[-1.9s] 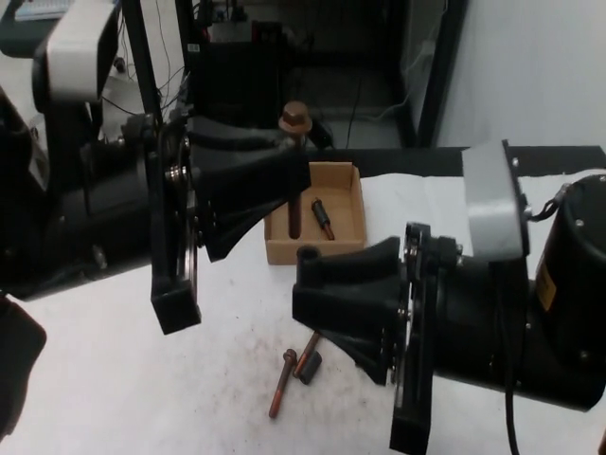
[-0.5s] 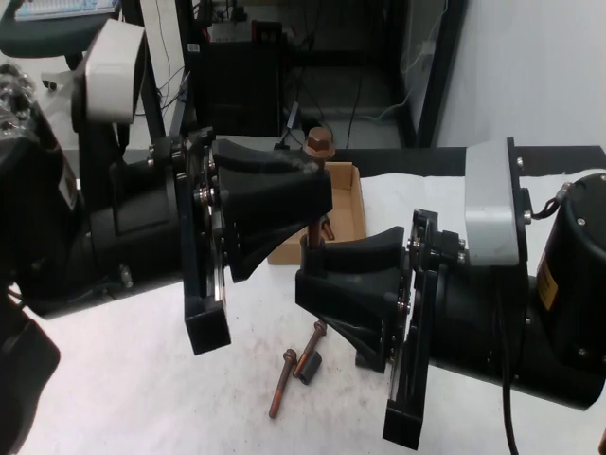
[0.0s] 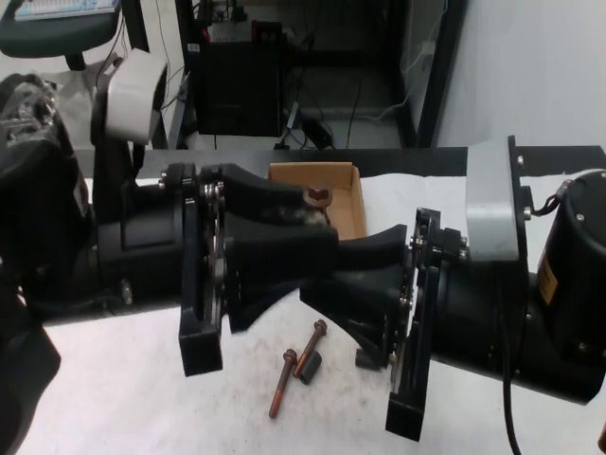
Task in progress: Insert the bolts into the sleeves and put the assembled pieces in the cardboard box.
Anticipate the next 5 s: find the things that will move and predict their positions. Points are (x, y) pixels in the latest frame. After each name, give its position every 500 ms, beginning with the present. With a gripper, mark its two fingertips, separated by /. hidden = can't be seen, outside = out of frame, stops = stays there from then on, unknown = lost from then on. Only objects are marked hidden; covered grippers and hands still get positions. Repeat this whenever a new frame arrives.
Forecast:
rusty bolt: (317, 244) (317, 264) (336, 248) (374, 170) (344, 179) (316, 196) (294, 239) (294, 240) (294, 240) hidden hidden
black sleeve: hidden hidden (337, 235) (374, 162) (343, 171) (313, 190) (288, 237) (288, 238) (288, 238) hidden hidden
bolt with black sleeve: hidden hidden (323, 218) (323, 218) (323, 218) (326, 217) (340, 215) (333, 216) (325, 217) stops
left gripper: (308, 202)/(336, 246) (313, 174)/(338, 221) (278, 96)/(309, 132) (235, 109)/(259, 140) (226, 238)/(241, 262) (219, 342)/(225, 361) (223, 343)/(231, 366) (250, 331)/(265, 358) (283, 315)/(314, 325) (277, 335)/(306, 347) (271, 356)/(299, 370)
right gripper: (309, 260)/(302, 285) (311, 251)/(304, 277) (330, 233)/(322, 257) (370, 156)/(364, 172) (344, 163)/(335, 174) (328, 165)/(311, 170) (357, 135)/(320, 132) (422, 112)/(396, 120) (518, 300)/(511, 315) (525, 321)/(519, 337) (532, 341)/(527, 359)

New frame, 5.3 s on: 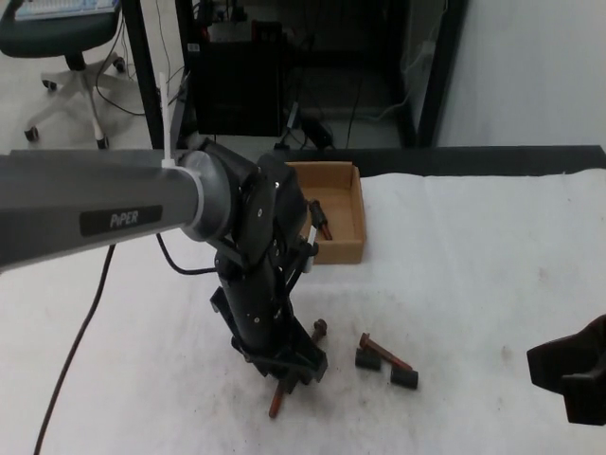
rusty bolt: (282, 383) (280, 382) (277, 381) (271, 354) (255, 254) (219, 304) (197, 335) stops
left gripper: (267, 368)/(294, 383) (270, 368)/(292, 379) (272, 369)/(289, 376) (270, 344)/(281, 350) (252, 241)/(264, 247) (218, 285)/(231, 294) (197, 312)/(211, 321) stops
right gripper: (536, 354)/(531, 372) (536, 354)/(531, 372) (536, 355)/(531, 373) (524, 349)/(519, 367) (460, 323)/(455, 341) (396, 315)/(399, 343) (360, 316)/(366, 350) (365, 330)/(367, 364) (362, 339)/(363, 372) (359, 348)/(359, 379) (360, 352)/(359, 381)

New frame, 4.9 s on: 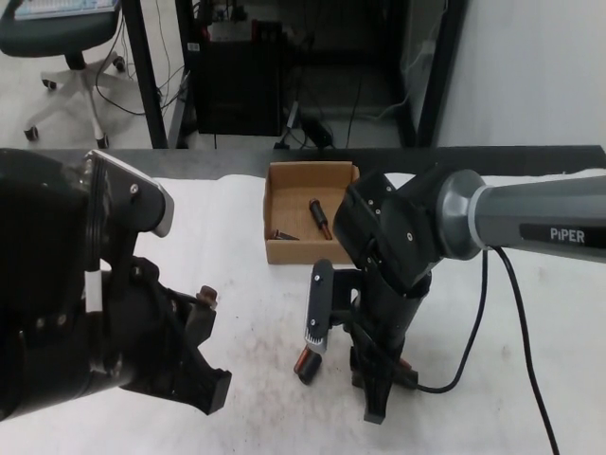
rusty bolt: (198, 335) (198, 335) (216, 303) (269, 208) (322, 113) (346, 110) (369, 113) (365, 127) (362, 164) (367, 188) (373, 200)
black sleeve: hidden hidden hidden hidden (383, 212) (374, 206) (364, 199) (363, 203) (361, 215) (367, 206) (373, 190)
left gripper: (198, 311)/(212, 321) (198, 311)/(212, 321) (216, 278)/(230, 290) (268, 179)/(282, 195) (321, 80)/(335, 101) (346, 78)/(358, 97) (369, 82)/(380, 99) (367, 94)/(377, 111) (366, 134)/(375, 150) (341, 108)/(357, 134) (304, 80)/(329, 114)
right gripper: (360, 352)/(359, 382) (362, 352)/(361, 377) (365, 333)/(364, 356) (372, 276)/(370, 299) (379, 218)/(376, 243) (369, 208)/(363, 234) (357, 202)/(349, 228) (356, 206)/(348, 232) (355, 216)/(347, 241) (361, 206)/(353, 228) (366, 187)/(358, 206)

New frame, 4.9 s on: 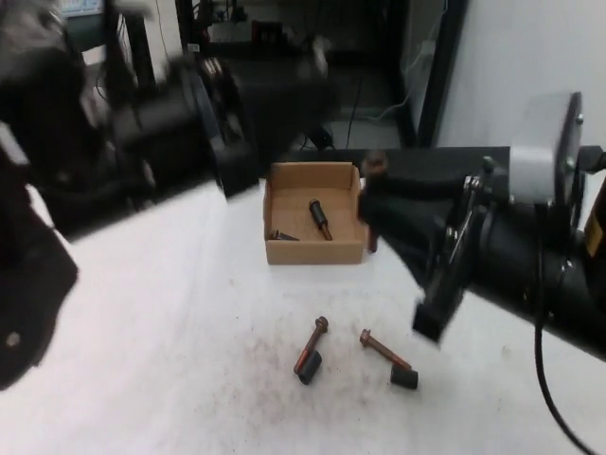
bolt with black sleeve: (321, 219) (321, 219) (321, 219) (330, 218) (335, 217) (339, 217) (342, 217) stops
rusty bolt: (374, 202) (364, 187) (328, 189) (307, 220) hidden hidden hidden hidden hidden hidden hidden
black sleeve: (375, 191) (361, 177) (326, 179) (303, 215) hidden hidden hidden hidden hidden hidden hidden
left gripper: (311, 63)/(336, 100) (260, 192)/(284, 207) (203, 360)/(205, 379) (199, 364)/(200, 385) (217, 359)/(223, 381) (251, 349)/(266, 371) (285, 338)/(309, 360) (300, 336)/(324, 355) (302, 339)/(322, 354) (304, 337)/(319, 346) (302, 335)/(315, 343)
right gripper: (368, 190)/(360, 209) (353, 168)/(344, 181) (330, 175)/(319, 183) (342, 174)/(314, 179) (392, 209)/(363, 217) (467, 270)/(448, 282) (543, 330)/(533, 347) (577, 370)/(572, 390) (580, 381)/(575, 401) stops

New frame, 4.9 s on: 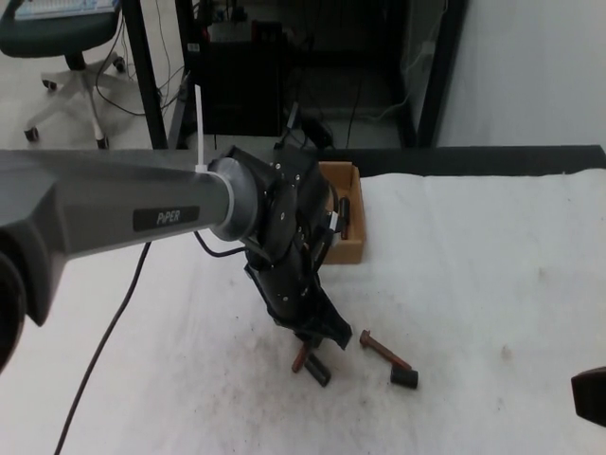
rusty bolt: (309, 344) (301, 337) (214, 291) (146, 271) (124, 305) (128, 343) (128, 346) (127, 355) (128, 348) (247, 287) (294, 91)
black sleeve: (318, 371) (318, 371) (318, 371) (318, 371) (318, 371) (318, 371) hidden hidden hidden (321, 161) (318, 239)
left gripper: (304, 337)/(316, 344) (296, 331)/(309, 338) (211, 273)/(226, 284) (143, 243)/(160, 256) (120, 273)/(138, 286) (126, 310)/(143, 324) (126, 313)/(143, 327) (126, 321)/(143, 335) (127, 317)/(144, 330) (247, 253)/(262, 272) (286, 59)/(300, 75)
right gripper: (580, 381)/(575, 401) (580, 380)/(576, 400) (493, 359)/(500, 380) (387, 323)/(404, 351) (308, 301)/(333, 335) (309, 334)/(335, 364) (310, 360)/(335, 382) (309, 360)/(334, 377) (314, 367)/(328, 379) (320, 154)/(315, 172) (312, 241)/(308, 263)

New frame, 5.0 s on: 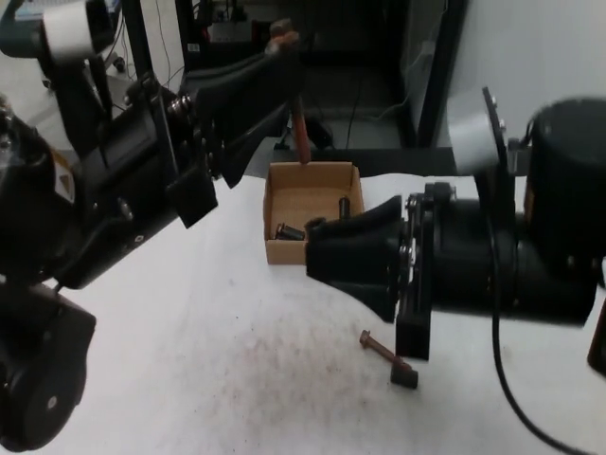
rusty bolt: (294, 91) (303, 112) (309, 143) (309, 142) (308, 136) (306, 131) (306, 137) (303, 124) (302, 120) (312, 127) (317, 134)
black sleeve: (318, 239) (318, 223) (318, 220) (318, 218) (318, 213) (318, 210) (318, 204) (318, 225) (318, 216) stops
left gripper: (286, 59)/(300, 75) (301, 82)/(314, 98) (309, 111)/(320, 127) (308, 110)/(319, 125) (307, 104)/(320, 118) (305, 98)/(318, 112) (305, 103)/(316, 118) (303, 93)/(314, 107) (302, 89)/(313, 104) (312, 96)/(324, 111) (316, 103)/(330, 117)
right gripper: (312, 241)/(308, 263) (312, 224)/(307, 246) (312, 221)/(307, 243) (312, 220)/(307, 242) (312, 214)/(307, 236) (312, 210)/(308, 233) (312, 204)/(308, 227) (312, 226)/(309, 248) (312, 217)/(308, 239) stops

